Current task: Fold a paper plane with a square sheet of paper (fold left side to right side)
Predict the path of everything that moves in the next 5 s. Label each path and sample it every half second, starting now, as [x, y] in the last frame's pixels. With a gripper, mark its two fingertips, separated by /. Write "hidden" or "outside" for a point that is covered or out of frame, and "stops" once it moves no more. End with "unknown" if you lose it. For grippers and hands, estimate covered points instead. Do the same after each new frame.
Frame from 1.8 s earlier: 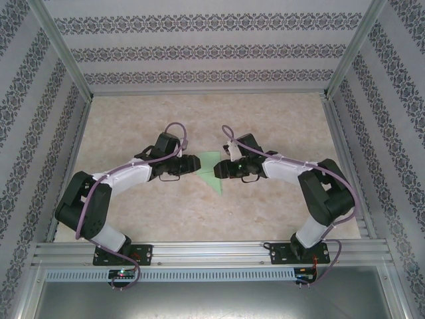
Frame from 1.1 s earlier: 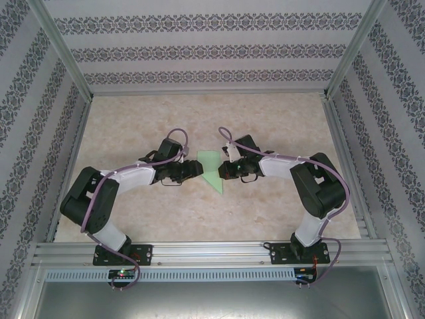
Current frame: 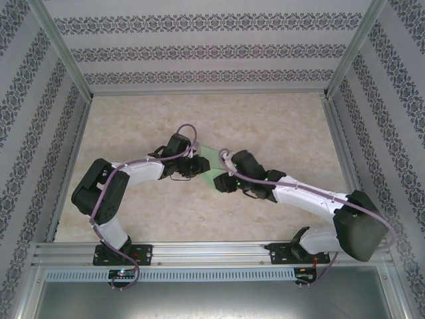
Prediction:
robot's left gripper: [206, 170]/[210, 169] [208, 168]/[212, 166] [209, 166]/[213, 164] [208, 167]/[213, 165] [199, 169]/[209, 165] [187, 164]/[198, 159] [195, 173]/[203, 169] [201, 173]/[209, 168] stops
robot's right gripper: [216, 180]/[224, 177] [215, 189]/[223, 185] [214, 187]/[220, 184] [216, 185]/[219, 184] [216, 183]/[217, 183] [215, 186]/[216, 185] [214, 188]/[215, 187] stops

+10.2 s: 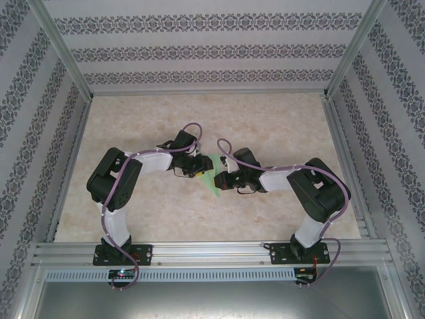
robot's right gripper: [214, 183]/[214, 183] [214, 183]/[214, 183] [213, 182]/[215, 182] [215, 178]/[219, 178] [217, 165]/[221, 167] [215, 167]/[219, 169] [215, 167]/[216, 167] [218, 169]/[218, 169] stops

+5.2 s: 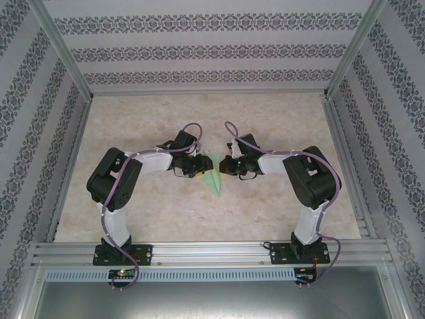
robot's left gripper: [204, 173]/[212, 169] [202, 171]/[210, 168] [212, 165]/[215, 163] [214, 165]/[218, 164] [214, 165]/[217, 164] [212, 167]/[215, 166] [211, 165]/[214, 164] [212, 167]/[215, 166] stops

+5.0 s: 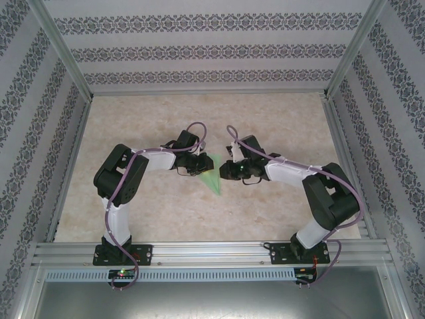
robot's left gripper: [210, 170]/[213, 169] [210, 170]/[213, 169] [210, 170]/[213, 169] [210, 170]/[213, 169] [210, 170]/[213, 169] [211, 170]/[214, 169] [211, 170]/[214, 169] [211, 170]/[214, 169] [211, 170]/[214, 169] [211, 170]/[214, 169] [211, 161]/[214, 161]
robot's right gripper: [220, 174]/[221, 175] [211, 188]/[212, 188] [211, 188]/[212, 188] [213, 191]/[214, 191] [213, 192]/[214, 192] [216, 196]/[216, 196] [220, 198]/[220, 198] [215, 184]/[215, 184] [217, 186]/[217, 186] stops

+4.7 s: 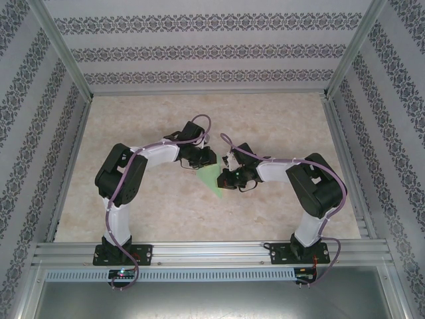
robot's left gripper: [212, 164]/[216, 163] [207, 156]/[211, 155] [211, 169]/[213, 168] [212, 169]/[215, 168] [207, 157]/[209, 157] [200, 151]/[202, 150] [203, 156]/[205, 156] [215, 173]/[217, 173] stops

